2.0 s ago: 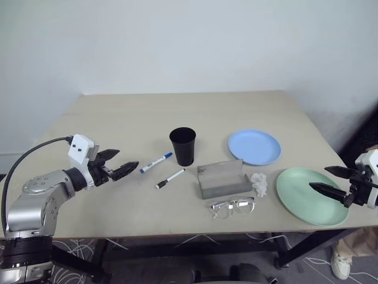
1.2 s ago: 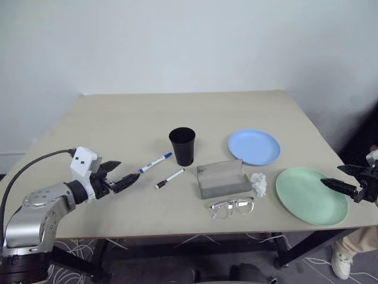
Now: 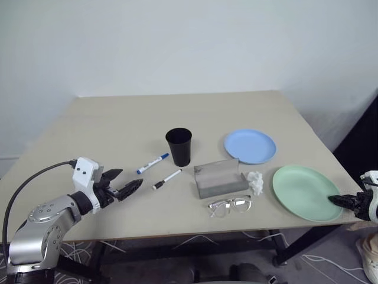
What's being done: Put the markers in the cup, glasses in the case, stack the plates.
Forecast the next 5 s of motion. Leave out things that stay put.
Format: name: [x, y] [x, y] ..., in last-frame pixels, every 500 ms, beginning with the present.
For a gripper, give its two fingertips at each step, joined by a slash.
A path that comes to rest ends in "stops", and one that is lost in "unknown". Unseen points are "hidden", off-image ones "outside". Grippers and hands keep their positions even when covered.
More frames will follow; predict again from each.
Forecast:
green plate: [308, 193] [292, 180] [252, 147] [238, 136] [234, 139] [230, 143] stops
crumpled white tissue: [255, 182] [253, 182] [251, 180] [247, 180] [242, 179] [238, 179] [240, 179] [237, 178] [238, 179] [238, 174] [240, 154]
clear-framed glasses: [230, 206] [229, 205] [226, 205] [223, 205] [218, 205] [214, 205] stops
gray glasses case: [220, 179] [218, 178] [216, 178] [212, 179] [207, 179] [203, 180] stops
black-capped marker: [167, 179] [166, 180] [163, 180] [158, 182] [153, 184] [148, 186] stops
blue-capped marker: [152, 163] [150, 164] [147, 165] [142, 166] [136, 169] [132, 170] [133, 170] [131, 170] stops
right gripper: [329, 197]/[328, 199] [316, 176]/[315, 178] [276, 147]/[276, 150] [261, 137]/[261, 140] [255, 137]/[255, 140] [247, 135]/[248, 140] [258, 134]/[245, 140] [251, 157]/[245, 170] [240, 169]/[236, 182] [239, 168]/[234, 176] [241, 149]/[236, 154]

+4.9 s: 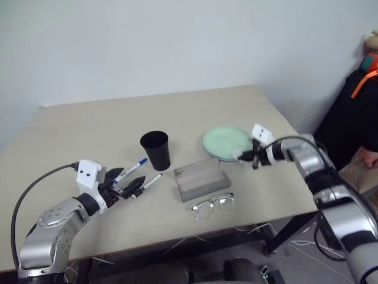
crumpled white tissue: [242, 156] [233, 146] [226, 146] stops
left gripper: [124, 168]/[146, 176] [129, 167]/[151, 175] [141, 166]/[160, 177] [167, 167]/[180, 185] [194, 170]/[201, 195] [213, 180]/[219, 206] [220, 190]/[225, 213] [220, 194]/[224, 212] [218, 199]/[220, 205] [218, 200]/[220, 204] [219, 196]/[221, 199]
right gripper: [242, 154]/[238, 158] [237, 130]/[230, 139] [242, 123]/[233, 137] [254, 133]/[249, 152] [263, 141]/[262, 164] [259, 143]/[258, 166] [258, 146]/[256, 169] stops

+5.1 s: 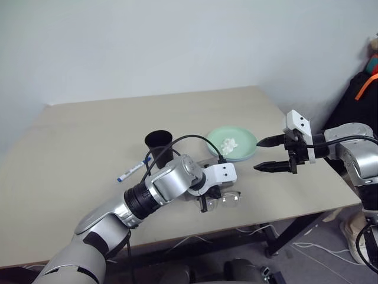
clear-framed glasses: [219, 201] [219, 180] [219, 154] [215, 150] [203, 168] [202, 169] [204, 170] [204, 167] [206, 171] [205, 178] [205, 177]
left gripper: [220, 195]/[221, 198] [219, 176]/[221, 179] [218, 152]/[220, 156] [214, 146]/[216, 149] [204, 162]/[206, 165] [204, 162]/[206, 166] [205, 163]/[207, 166] [204, 162]/[206, 164] [205, 164]/[207, 168] [205, 172]/[206, 175] [203, 172]/[205, 175]

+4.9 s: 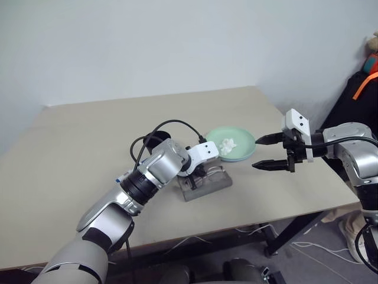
clear-framed glasses: [205, 176] [203, 177] [205, 182] [207, 185] [207, 185] [207, 185] [207, 186] [207, 186] hidden hidden hidden
gray glasses case: [203, 180] [203, 180] [203, 180] [204, 181] [205, 181] [205, 181] [205, 182] [207, 187] stops
left gripper: [204, 172]/[206, 175] [201, 173]/[203, 177] [204, 174]/[209, 183] [213, 151]/[219, 170] [204, 148]/[208, 156] [201, 153]/[203, 157] [203, 160]/[206, 164] [207, 171]/[209, 175] [207, 178]/[209, 182] [207, 180]/[209, 183] [207, 176]/[209, 180]

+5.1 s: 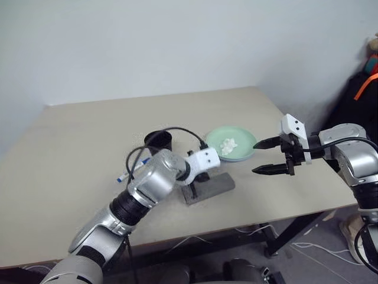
black-capped marker: hidden [150, 185] [149, 186] [149, 186] [149, 186] [149, 186] [149, 186] [151, 186] [157, 187] [157, 186] [163, 171]
left gripper: [207, 175]/[209, 179] [161, 160]/[164, 163] [147, 161]/[157, 172] [146, 166]/[161, 180] [148, 166]/[162, 181] [149, 170]/[162, 184] [152, 174]/[163, 186] [157, 180]/[159, 183] [163, 183]/[165, 185] [164, 182]/[165, 185] [169, 166]/[171, 169]

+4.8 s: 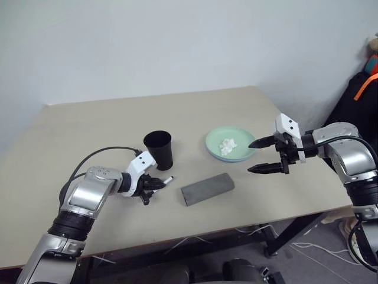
black-capped marker: [157, 186] [172, 149] [172, 122] [159, 118] [160, 131] [162, 144] hidden hidden hidden hidden hidden
left gripper: [164, 182]/[165, 185] [177, 142]/[179, 145] [175, 114]/[178, 116] [160, 111]/[164, 113] [161, 117]/[167, 120] [162, 123]/[170, 126] [155, 123]/[171, 131] [128, 132]/[145, 144] [124, 148]/[139, 161] [132, 158]/[147, 169] [131, 162]/[148, 172]

